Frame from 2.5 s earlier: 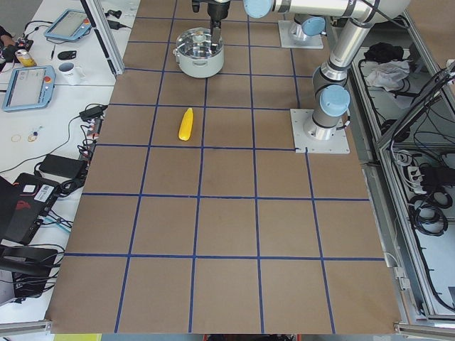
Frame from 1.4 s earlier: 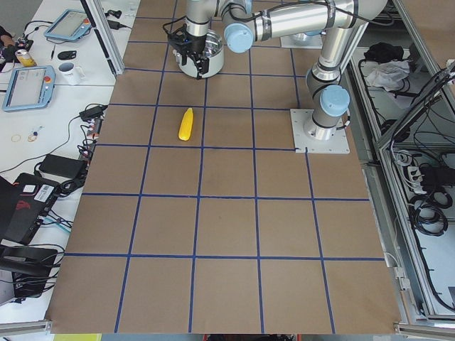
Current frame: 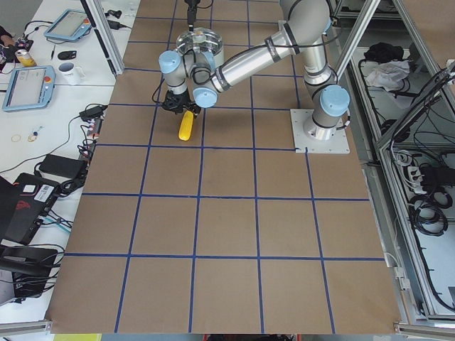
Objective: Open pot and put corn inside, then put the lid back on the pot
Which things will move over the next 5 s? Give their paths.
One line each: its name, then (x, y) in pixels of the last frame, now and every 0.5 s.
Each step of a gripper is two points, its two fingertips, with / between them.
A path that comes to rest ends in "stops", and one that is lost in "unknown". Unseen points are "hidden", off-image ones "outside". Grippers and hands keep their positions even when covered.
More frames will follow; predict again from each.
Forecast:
yellow corn cob: (186, 124) (186, 124) (186, 124) (185, 121) (184, 115) (182, 109) (181, 93) (186, 73) (191, 53) (196, 37) (197, 42)
glass pot lid: (200, 42) (200, 42) (200, 42) (200, 42) (199, 41) (199, 40) (199, 29) hidden hidden hidden hidden
robot's left gripper: (195, 118)/(178, 115) (194, 126)/(177, 124) (196, 129)/(179, 127) (186, 131)/(178, 129) (187, 125)/(180, 124) (186, 115)/(179, 113) (185, 100)/(178, 98) (185, 78)/(178, 76) (192, 53)/(185, 51) (198, 42)/(192, 39) (200, 50)/(194, 47)
robot's right gripper: (191, 33)/(194, 24) (193, 40)/(197, 31) (195, 42)/(199, 33) (196, 43)/(200, 35) (197, 43)/(199, 38) (196, 41)/(198, 36) (196, 30)/(198, 25) (198, 6)/(198, 2) outside outside outside

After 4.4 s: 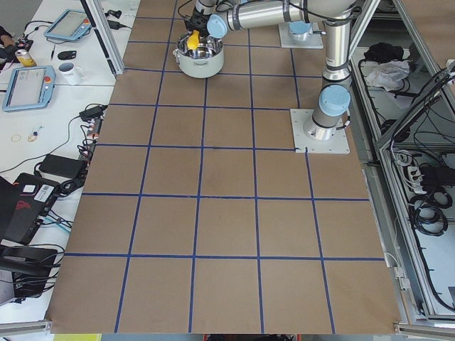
yellow corn cob: (196, 36) (197, 41) (198, 46) (197, 48) stops
robot's left gripper: (197, 42)/(191, 39) (200, 48)/(194, 46) (201, 49)/(190, 44) (202, 41)/(187, 32) (192, 43)/(179, 29) (180, 56)/(172, 39) (181, 71)/(178, 55) (195, 68)/(192, 54) (199, 67)/(196, 54) (199, 65)/(197, 52) (199, 63)/(197, 49)
robot's right gripper: outside outside outside outside outside (197, 7)/(198, 3) (195, 24)/(196, 20) (196, 35)/(197, 30) (196, 39)/(197, 34) stops

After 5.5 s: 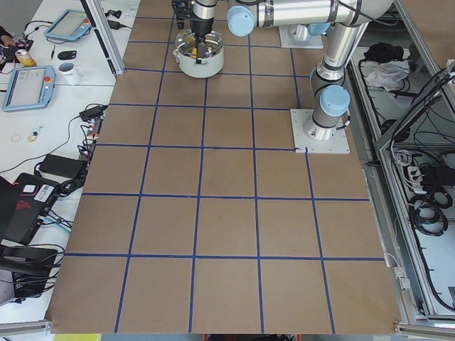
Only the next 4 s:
robot's right gripper: (197, 40)/(198, 35) (197, 41)/(198, 36) (197, 41)/(198, 37) (196, 42)/(199, 34) (197, 28)/(197, 20) outside outside stops

